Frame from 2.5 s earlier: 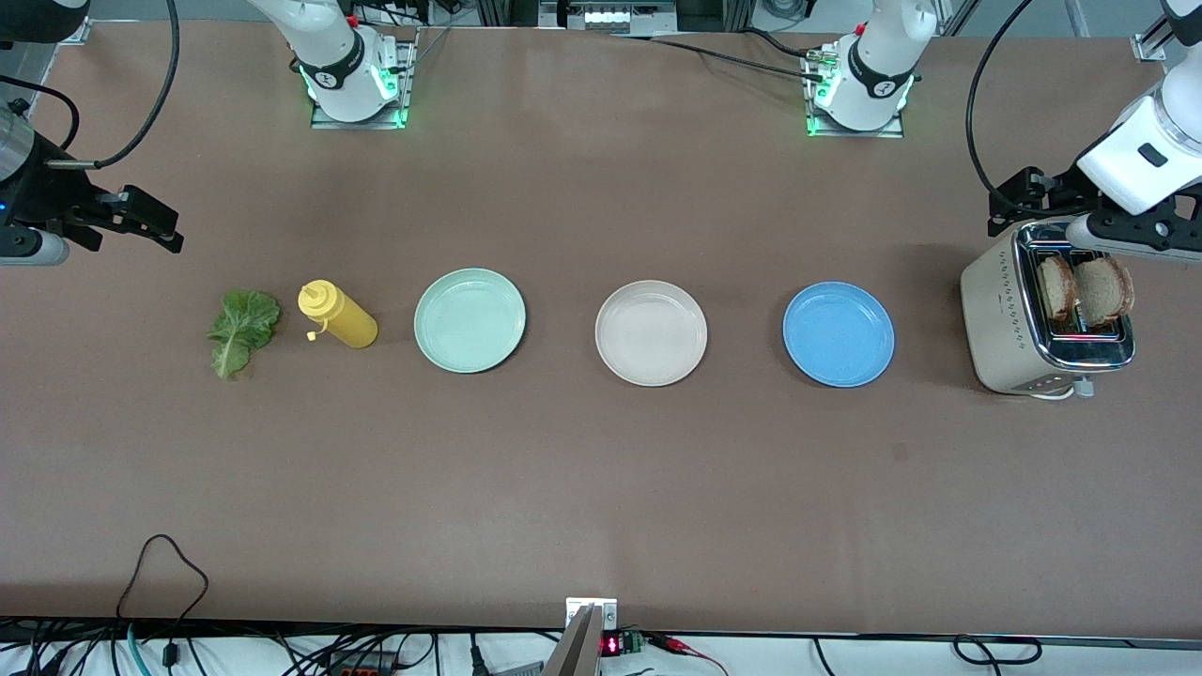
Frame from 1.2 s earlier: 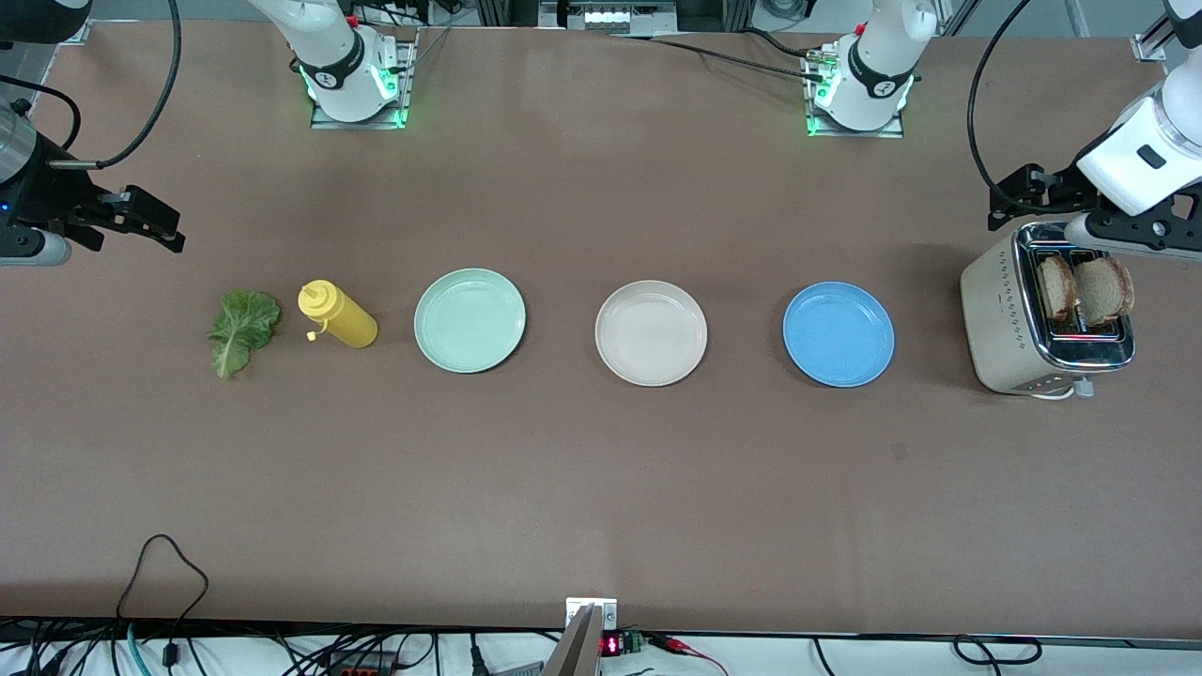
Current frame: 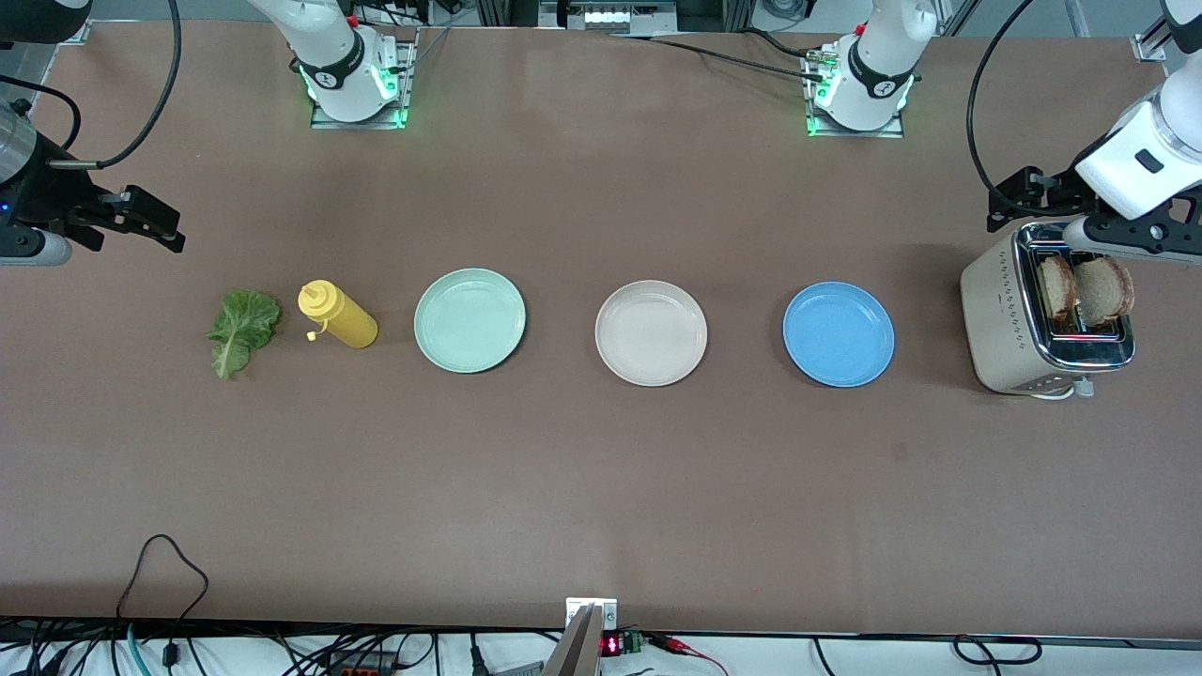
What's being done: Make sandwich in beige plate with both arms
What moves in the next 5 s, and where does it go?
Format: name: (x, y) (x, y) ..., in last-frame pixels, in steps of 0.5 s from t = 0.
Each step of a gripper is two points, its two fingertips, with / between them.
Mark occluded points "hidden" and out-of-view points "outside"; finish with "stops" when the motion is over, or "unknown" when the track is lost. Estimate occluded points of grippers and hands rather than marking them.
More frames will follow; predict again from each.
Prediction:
bread slice: (1059, 289) (1059, 289) (1059, 289) (1059, 289) (1059, 289) (1059, 289) (1065, 280) (1059, 266) (953, 272) (821, 289) (709, 315)
robot's left gripper: (992, 226)/(1067, 236) (1009, 255)/(1079, 260) (1092, 255)/(1167, 255) (1061, 273)/(1126, 279) (1043, 285)/(1092, 289) (1057, 287)/(1064, 288) (1071, 274)/(1076, 274) (1094, 241)/(1100, 242) (969, 247)/(975, 249) (824, 264)/(827, 266) (709, 316)/(711, 317)

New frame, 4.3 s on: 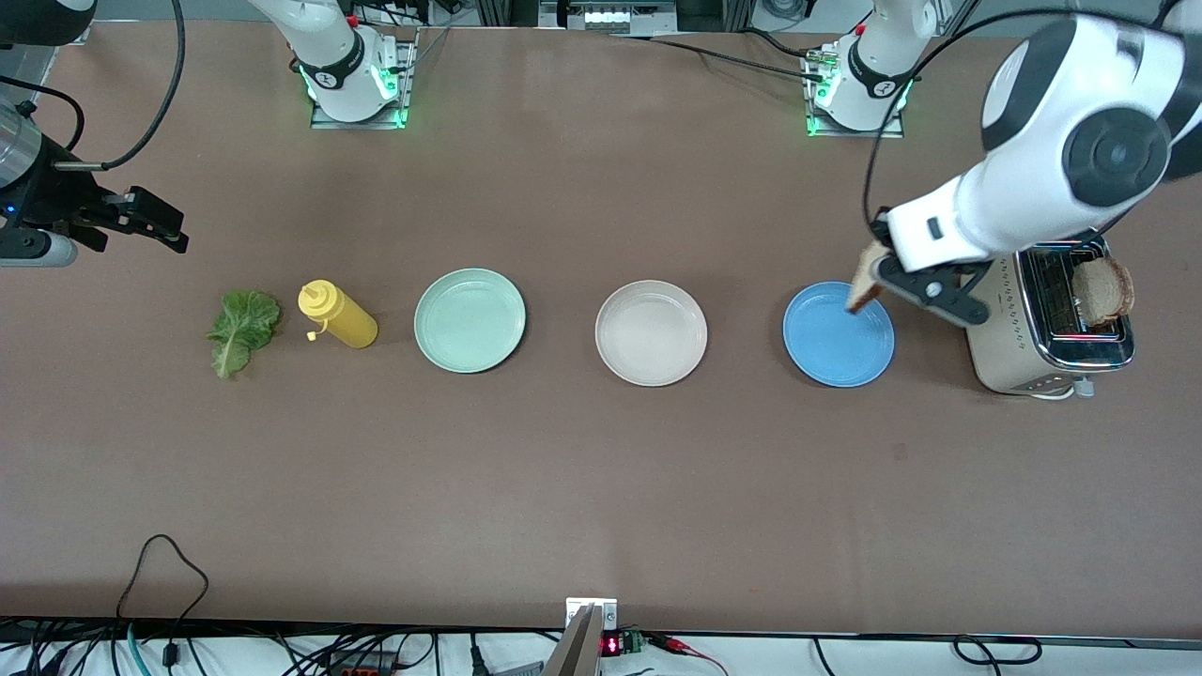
bread slice: (866, 278) (754, 304) (650, 328) (645, 323) (643, 321) (645, 324) (647, 327) stops
robot's left gripper: (887, 254)/(892, 256) (750, 298)/(753, 300) (667, 326)/(670, 327) (659, 321)/(661, 322) (659, 315)/(661, 317) (657, 314)/(661, 317) (672, 320)/(691, 337) (697, 315)/(724, 346) (740, 311)/(773, 349) (818, 291)/(863, 328) (921, 264)/(982, 299)
robot's right gripper: (106, 245)/(180, 247) (106, 245)/(181, 247) (108, 245)/(182, 247) (120, 251)/(192, 252) (135, 258)/(206, 255) (148, 250)/(210, 231) (150, 245)/(192, 207) (174, 259)/(199, 208) (206, 284)/(228, 228) (266, 312)/(283, 262) (290, 325)/(308, 278)

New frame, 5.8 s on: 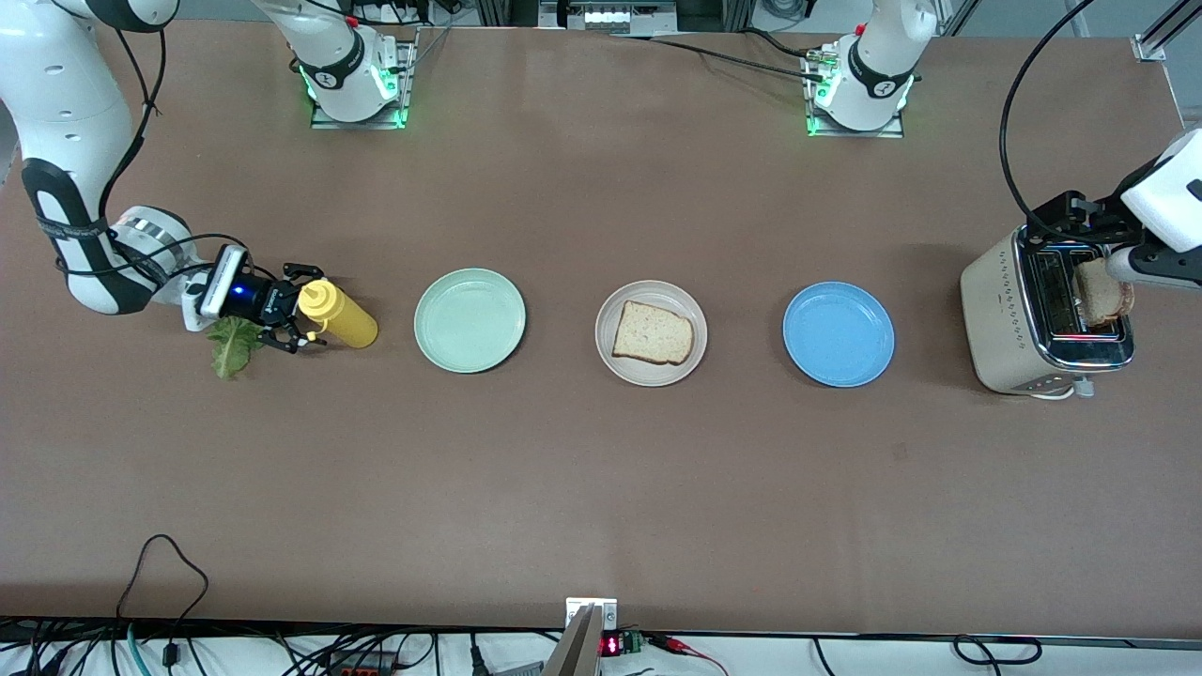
yellow mustard bottle: (338, 314) (338, 314) (340, 315) (343, 328) (364, 354) (405, 370) (468, 368) (510, 356) (545, 341) (563, 334) (582, 328)
robot's left gripper: (1029, 248)/(1109, 259) (1026, 236)/(1105, 246) (1024, 232)/(1103, 242) (1020, 222)/(1099, 233) stops
robot's right gripper: (325, 340)/(341, 293) (345, 344)/(360, 297) (358, 336)/(367, 307) (364, 349)/(371, 319) (368, 379)/(373, 353) (411, 396)/(417, 369) (463, 394)/(469, 370) (505, 380)/(511, 357) (544, 364)/(548, 343) (563, 354)/(564, 336) (575, 353)/(574, 336)

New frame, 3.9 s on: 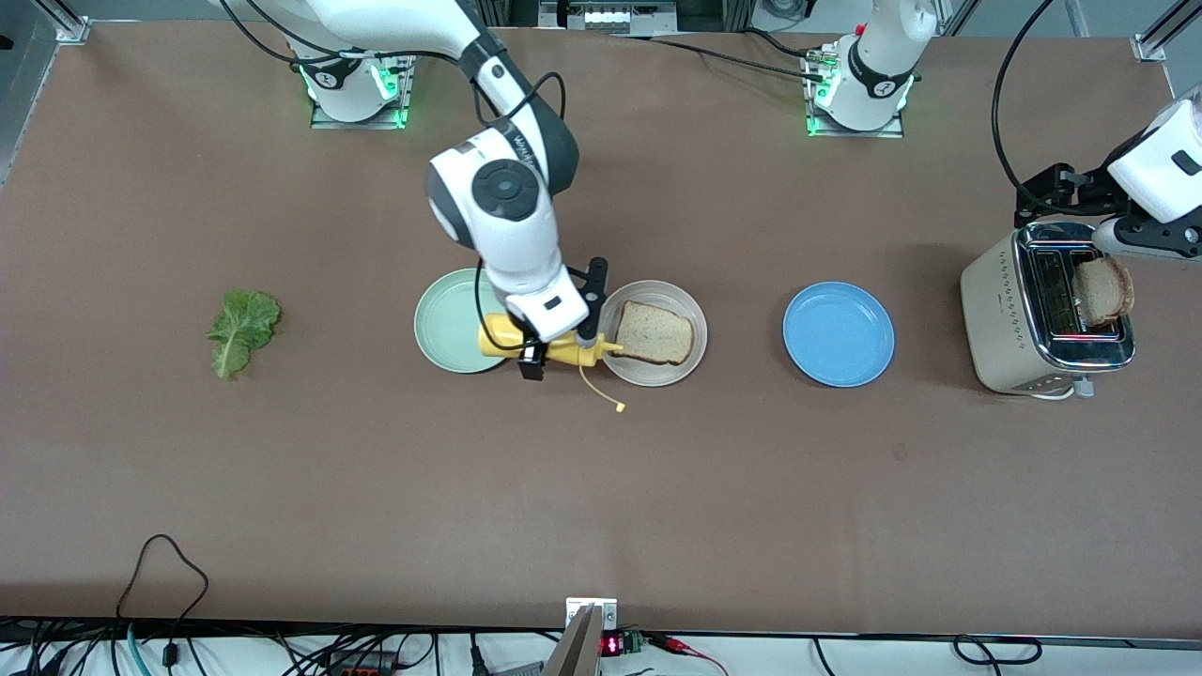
yellow mustard bottle: (543, 342) (561, 335) (580, 328) (584, 327) (586, 334) (541, 349) (451, 349) (366, 354) (298, 344) (289, 331) (316, 331)
robot's right gripper: (541, 365)/(546, 344) (560, 356)/(562, 337) (574, 353)/(574, 336) (575, 354)/(574, 337) (578, 361)/(578, 345) (537, 378)/(543, 357) (450, 372)/(459, 345) (367, 378)/(374, 348) (317, 369)/(320, 339) (318, 347)/(321, 321) (345, 345)/(347, 322)

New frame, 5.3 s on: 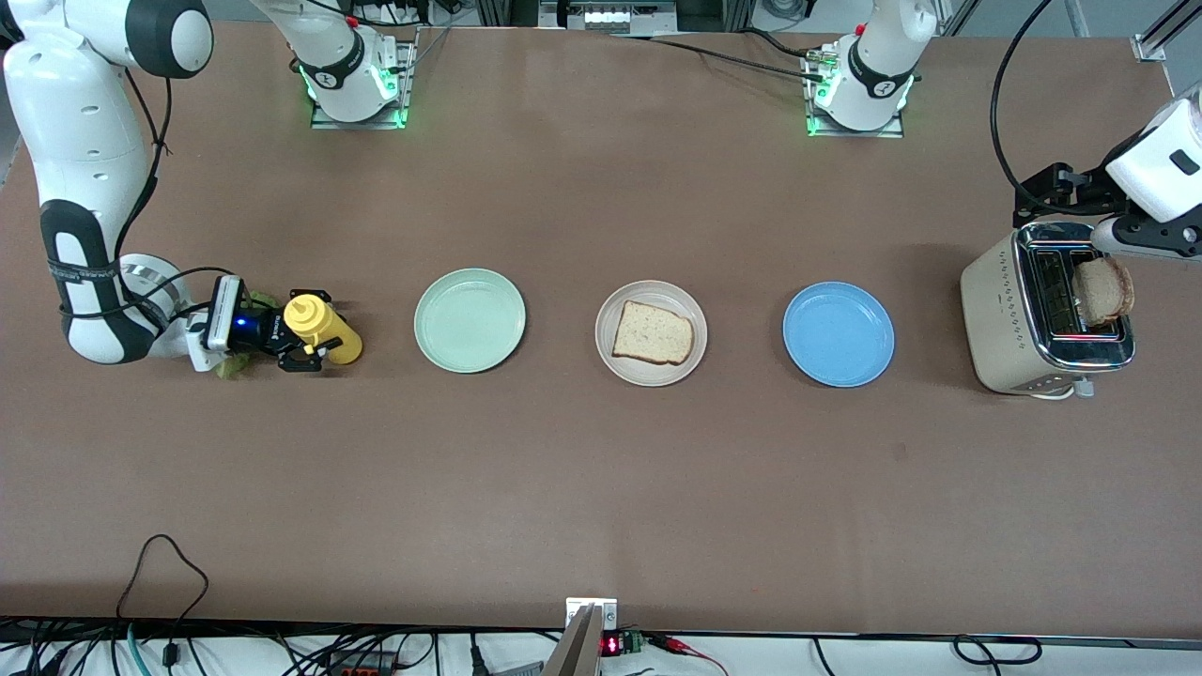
robot's right gripper: (347, 341)/(350, 319) (347, 347)/(351, 312) (319, 356)/(328, 308) (264, 345)/(271, 296) (206, 348)/(217, 295) (171, 359)/(191, 307) (137, 367)/(166, 319) (136, 365)/(181, 338) (164, 367)/(212, 354) (207, 364)/(256, 360) (212, 363)/(244, 358)

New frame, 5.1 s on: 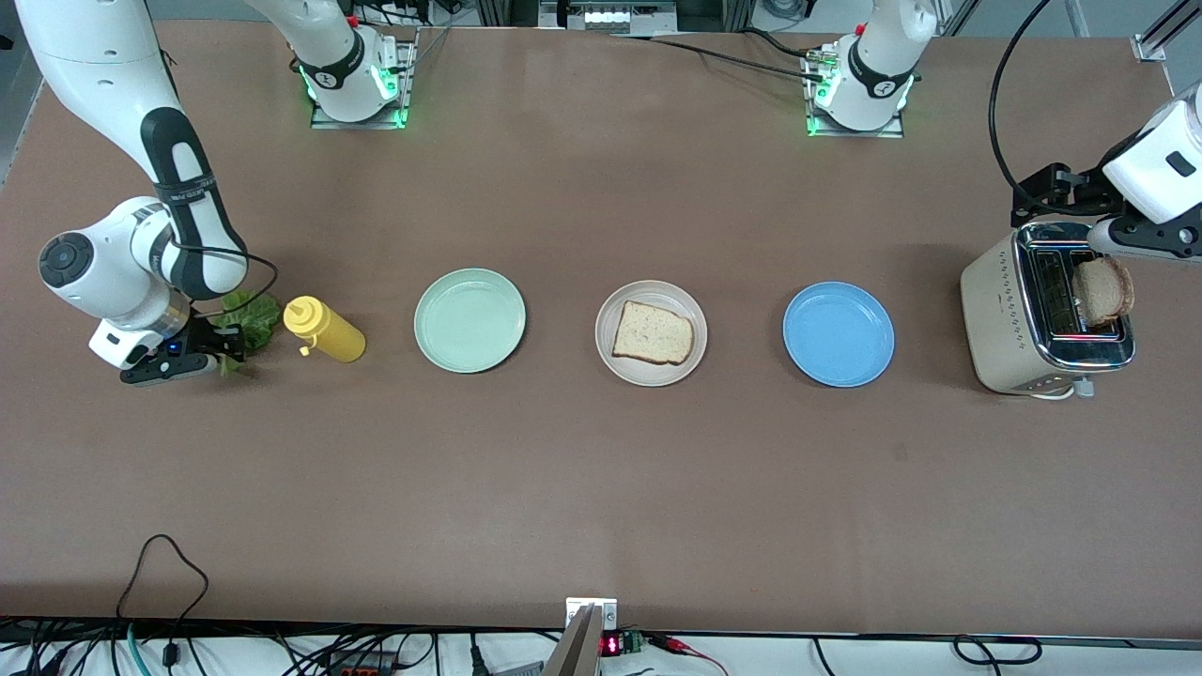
green lettuce leaf: (242, 329) (230, 326) (204, 304) (174, 277) (281, 271) (409, 285) hidden (600, 332) (625, 336) (637, 338) (650, 340)
robot's right gripper: (212, 362)/(236, 357) (208, 359)/(210, 358) (172, 352)/(174, 351) (172, 322)/(174, 320) (301, 303)/(303, 300) (459, 306)/(460, 303) (574, 338)/(575, 335) (634, 341)/(635, 339) (656, 342)/(656, 340) (668, 344)/(669, 341) (673, 348)/(686, 314)

